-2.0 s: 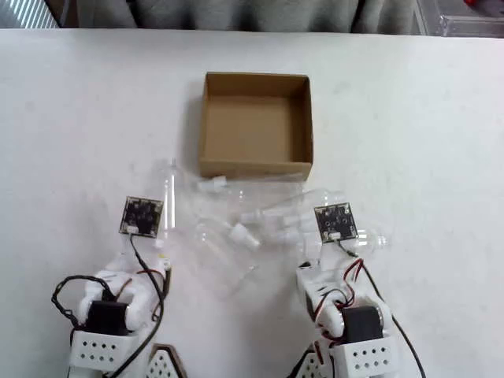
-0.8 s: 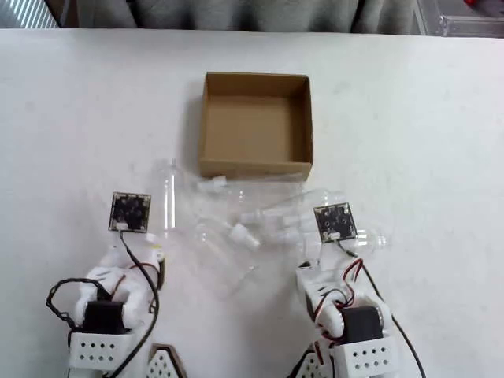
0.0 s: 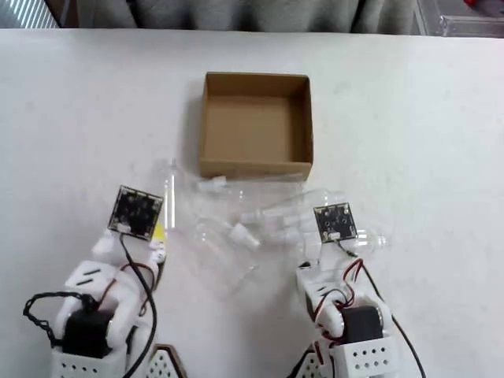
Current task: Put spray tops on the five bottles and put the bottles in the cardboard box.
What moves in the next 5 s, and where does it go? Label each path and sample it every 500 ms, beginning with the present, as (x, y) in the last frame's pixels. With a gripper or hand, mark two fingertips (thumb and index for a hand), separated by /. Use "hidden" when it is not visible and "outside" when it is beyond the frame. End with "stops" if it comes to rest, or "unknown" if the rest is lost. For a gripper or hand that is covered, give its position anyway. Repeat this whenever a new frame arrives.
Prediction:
left gripper: (150, 225)/(161, 225) (142, 197)/(188, 199) (144, 172)/(183, 174) (148, 177)/(184, 180) (151, 187)/(186, 190) (151, 189)/(186, 188) (152, 191)/(189, 189) (152, 195)/(196, 193) (152, 197)/(200, 194) (150, 199)/(201, 196) (143, 201)/(195, 196)

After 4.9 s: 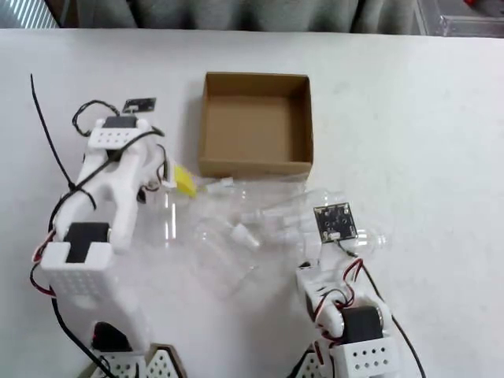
clear plastic bottle: (172, 213) (172, 213) (172, 213) (170, 213) (165, 213) (161, 213) (158, 214) (156, 216) (151, 213) stops
white spray top: (298, 235) (298, 235) (298, 235) (298, 235) (298, 235) (298, 235) (298, 235) (298, 234) (299, 240) (299, 242) (299, 249)
clear plastic bottle: (345, 243) (345, 243) (345, 243) (345, 243) (345, 243) (345, 243) (344, 236) (343, 226) (352, 236) stops
clear plastic bottle: (301, 213) (301, 213) (301, 213) (301, 213) (301, 213) (301, 213) (300, 213) (299, 213) (299, 226) (299, 231) (299, 232)
left gripper: (143, 202)/(194, 197) (143, 197)/(195, 194) (143, 193)/(195, 192) (144, 191)/(193, 191) (144, 192)/(187, 194) (145, 193)/(180, 196) (144, 194)/(177, 198) (142, 196)/(175, 200) (139, 194)/(172, 198) stops
right gripper: (306, 263)/(314, 261) (306, 263)/(314, 261) (306, 263)/(314, 261) (306, 263)/(314, 261) (306, 263)/(314, 261) (306, 263)/(314, 261) (311, 262)/(319, 258) (318, 260)/(327, 252) (315, 258)/(327, 229) (309, 264)/(313, 232) (303, 270)/(301, 241)

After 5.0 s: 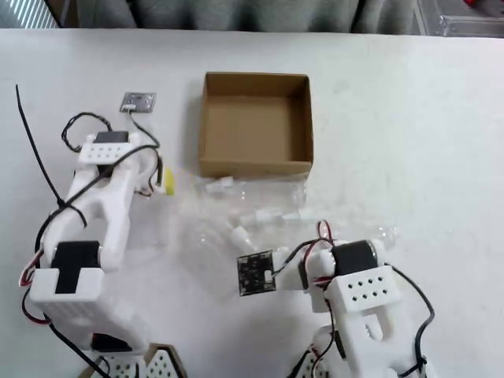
clear plastic bottle: (150, 213) (150, 213) (150, 213) (150, 213) (150, 213) (150, 213) (150, 213) (150, 213) (149, 207) (145, 185) (160, 192)
white spray top: (299, 249) (301, 251) (302, 253) (302, 254) (303, 255) (314, 246) (341, 221) (367, 197) (375, 181) (386, 148) (369, 134)
clear plastic bottle: (354, 239) (354, 239) (354, 239) (354, 239) (361, 258) (365, 267) (361, 261) (358, 255) (358, 250) stops
clear plastic bottle: (299, 232) (299, 232) (299, 232) (299, 232) (300, 232) (302, 230) (306, 226) (310, 223) stops
left gripper: (138, 192)/(171, 195) (138, 191)/(171, 194) (138, 191)/(171, 194) (138, 192)/(171, 195) (138, 192)/(171, 195) (138, 192)/(171, 195) (138, 192)/(171, 195) (138, 192)/(171, 195) (136, 186)/(170, 188) (132, 160)/(171, 164) (151, 160)/(194, 168)
right gripper: (303, 270)/(301, 241) (297, 272)/(294, 244) (296, 273)/(294, 246) (296, 274)/(295, 248) (297, 269)/(296, 250) (307, 253)/(309, 240) (334, 218)/(342, 210) (360, 184)/(376, 181) (368, 168)/(386, 167) (376, 129)/(401, 135) (356, 115)/(387, 118)

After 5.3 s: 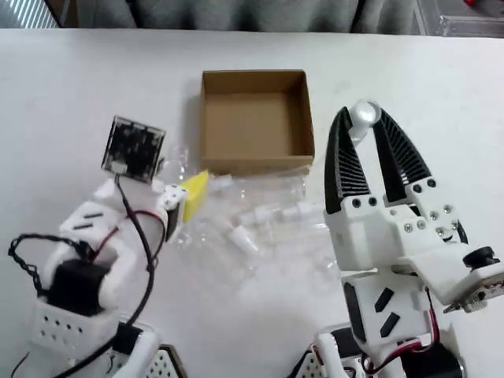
clear plastic bottle: (169, 197) (163, 200) (182, 213) (187, 215) stops
white spray top: (358, 126) (328, 109) (240, 100) (219, 104) (202, 123) (201, 118) (198, 129) (195, 157) (196, 170) stops
left gripper: (163, 160)/(208, 171) (153, 165)/(201, 180) (175, 181)/(217, 200) (180, 183)/(221, 203) stops
right gripper: (345, 107)/(380, 108) (313, 91)/(351, 88) (223, 88)/(260, 75) (198, 91)/(233, 80) (179, 113)/(215, 100) (178, 106)/(212, 96) (176, 117)/(207, 108) (181, 140)/(212, 123) (206, 120)/(228, 108) (207, 123)/(218, 119) (200, 138)/(209, 136)

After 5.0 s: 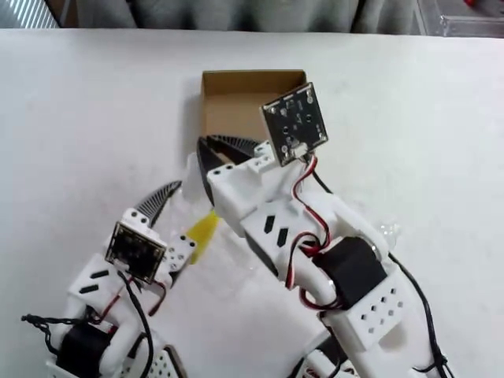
clear plastic bottle: (187, 214) (174, 205) (169, 169) (172, 159) (176, 157) (186, 160) (187, 147) (196, 106) (208, 80) (216, 82) (217, 86)
white spray top: (195, 172) (175, 165) (161, 126) (146, 116) (141, 112) (145, 128) (145, 115) (169, 63) (193, 34) (201, 39) (204, 44)
left gripper: (182, 181)/(223, 202) (162, 171)/(208, 187) (154, 145)/(199, 146) (146, 136)/(187, 130) (144, 135)/(185, 126) (147, 142)/(193, 132) (150, 129)/(194, 118) (171, 82)/(210, 76) (190, 54)/(225, 52) (196, 57)/(231, 54) (198, 61)/(233, 59)
right gripper: (200, 138)/(209, 136) (247, 132)/(254, 132) (245, 178)/(251, 173) (202, 201)/(208, 197) (180, 209)/(186, 204) (186, 202)/(191, 197) (213, 202)/(219, 198) (236, 190)/(243, 187) (248, 180)/(255, 179) stops
hand on the left: outside outside outside outside outside outside outside outside (161, 363)/(186, 361) (172, 352)/(192, 345) (175, 350)/(193, 344)

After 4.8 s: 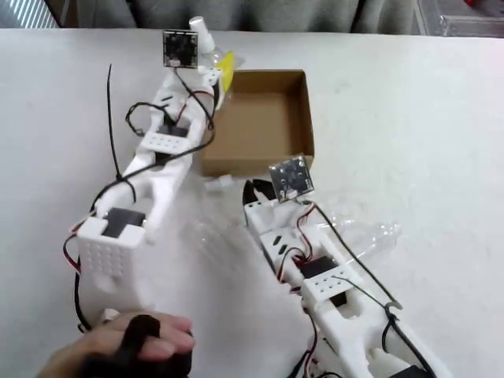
clear plastic bottle: (217, 80) (217, 89) (217, 90) (218, 90) (219, 92) (220, 92) (218, 94) stops
white spray top: (202, 37) (205, 49) (205, 49) (207, 49) (211, 50) (213, 51) (213, 53) (214, 57) stops
left gripper: (196, 54)/(232, 51) (199, 65)/(233, 63) (199, 65)/(233, 64) (200, 66)/(235, 65) (200, 67)/(238, 67) (201, 68)/(239, 68) (201, 74)/(240, 76) (199, 75)/(239, 76) (199, 74)/(239, 76) (197, 71)/(239, 74) (196, 80)/(238, 84)
hand on the left: (173, 350)/(193, 343) (176, 348)/(193, 344) (169, 343)/(190, 345) (160, 337)/(185, 346) (155, 335)/(181, 349) (151, 333)/(177, 351) (151, 347)/(180, 365) (146, 352)/(176, 369) (144, 356)/(174, 371) (141, 373)/(168, 376) (135, 376)/(159, 376)

